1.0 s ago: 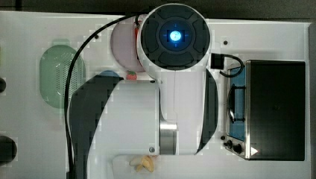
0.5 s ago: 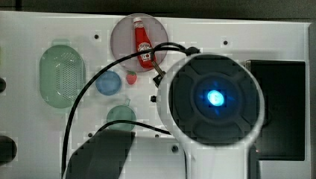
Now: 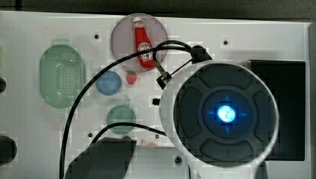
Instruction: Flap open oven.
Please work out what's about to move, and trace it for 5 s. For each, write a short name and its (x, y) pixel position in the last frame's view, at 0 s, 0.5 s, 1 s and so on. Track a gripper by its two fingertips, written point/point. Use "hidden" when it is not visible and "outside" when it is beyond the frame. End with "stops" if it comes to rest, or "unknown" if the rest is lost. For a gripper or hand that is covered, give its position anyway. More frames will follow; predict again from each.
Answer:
blue oven door with black handle: hidden hidden hidden hidden (236, 102) (236, 102) (236, 102) (236, 102) (233, 102) (223, 102) (215, 102)
robot gripper: (210, 109)/(188, 109) (219, 101)/(198, 101) (230, 99)/(210, 99) (241, 101)/(224, 101) (252, 104)/(237, 104) (247, 104)/(234, 104) (242, 104)/(232, 104) (237, 104)/(230, 104) (230, 103)/(226, 103) (218, 103)/(214, 103) (206, 104)/(203, 104)

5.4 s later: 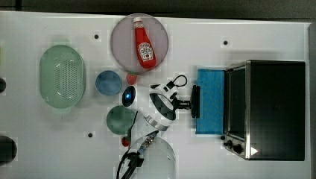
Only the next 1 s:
robot gripper: (197, 104)/(195, 104) (192, 103)/(187, 105) (183, 99)/(171, 101)

